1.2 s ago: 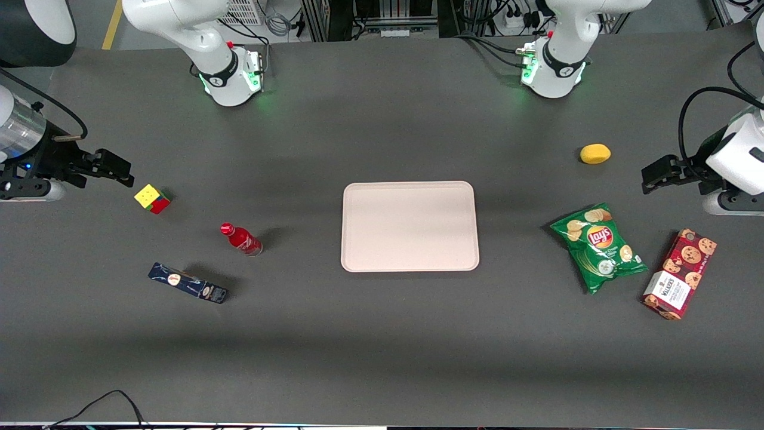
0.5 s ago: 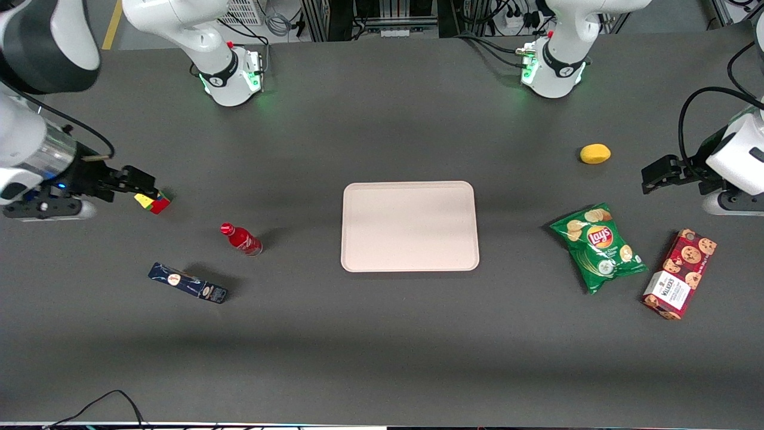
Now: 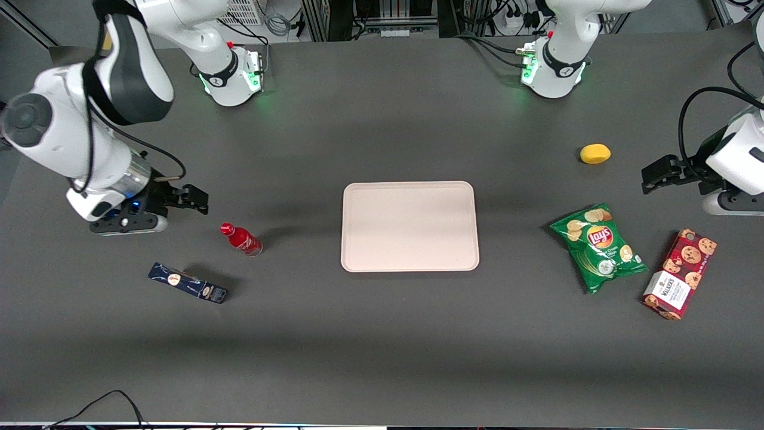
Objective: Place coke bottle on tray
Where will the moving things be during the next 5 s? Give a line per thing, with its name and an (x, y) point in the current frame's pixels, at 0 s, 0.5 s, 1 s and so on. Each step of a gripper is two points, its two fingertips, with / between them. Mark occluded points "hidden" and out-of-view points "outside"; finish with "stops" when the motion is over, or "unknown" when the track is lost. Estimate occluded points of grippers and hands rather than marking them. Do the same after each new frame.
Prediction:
red coke bottle: (242, 239) (242, 239) (242, 239) (242, 239) (242, 239) (238, 234) (248, 216) (296, 201) (336, 208) (357, 222) (362, 226)
gripper: (170, 215)/(207, 212) (202, 228)/(235, 225) (211, 230)/(245, 226) (216, 232)/(240, 229) (223, 232)/(234, 231) (219, 229)/(230, 228) (216, 207)/(229, 205) (274, 182)/(288, 180) (333, 195)/(346, 195) (348, 216)/(361, 216) (352, 220)/(364, 221)

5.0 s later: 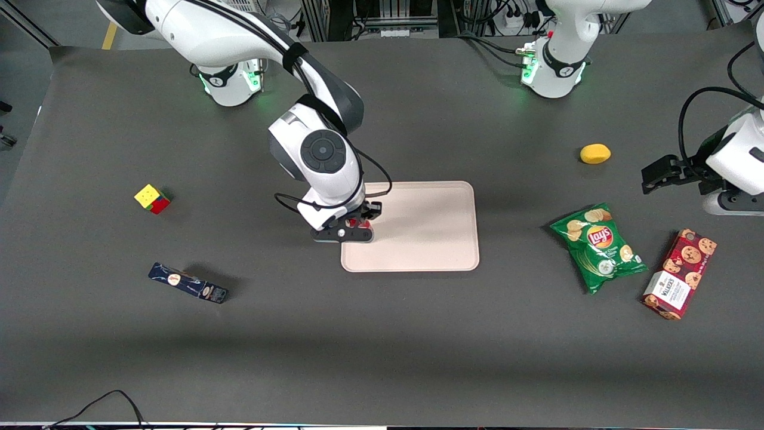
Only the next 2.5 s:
gripper: (352, 220)/(364, 221) (352, 220)/(365, 220) (336, 221)/(372, 224) (249, 216)/(290, 218) (138, 190)/(179, 190) (90, 178)/(131, 177)

